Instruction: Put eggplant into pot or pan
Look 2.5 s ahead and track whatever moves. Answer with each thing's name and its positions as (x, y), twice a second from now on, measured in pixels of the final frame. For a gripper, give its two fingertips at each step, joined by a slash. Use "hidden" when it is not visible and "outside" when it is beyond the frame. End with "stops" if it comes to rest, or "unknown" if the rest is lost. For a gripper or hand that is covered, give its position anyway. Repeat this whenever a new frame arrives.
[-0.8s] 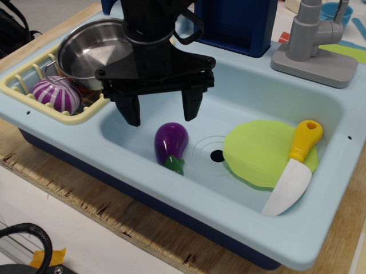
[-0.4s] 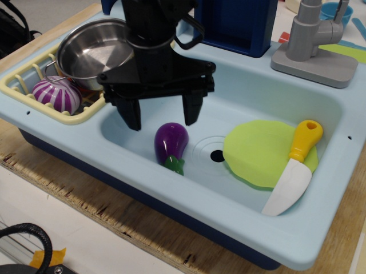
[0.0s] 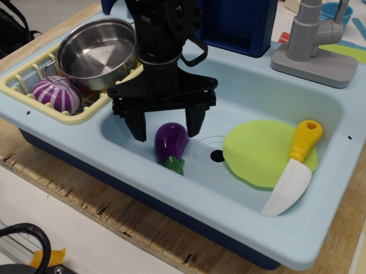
purple toy eggplant: (171, 147) (172, 147) (181, 143) (182, 115) (157, 69) (121, 28)
black robot gripper: (142, 141)/(191, 136) (149, 152)/(193, 147) (163, 152)/(198, 148) (163, 124)/(200, 120) (137, 82)/(175, 74) (103, 42)/(139, 31)

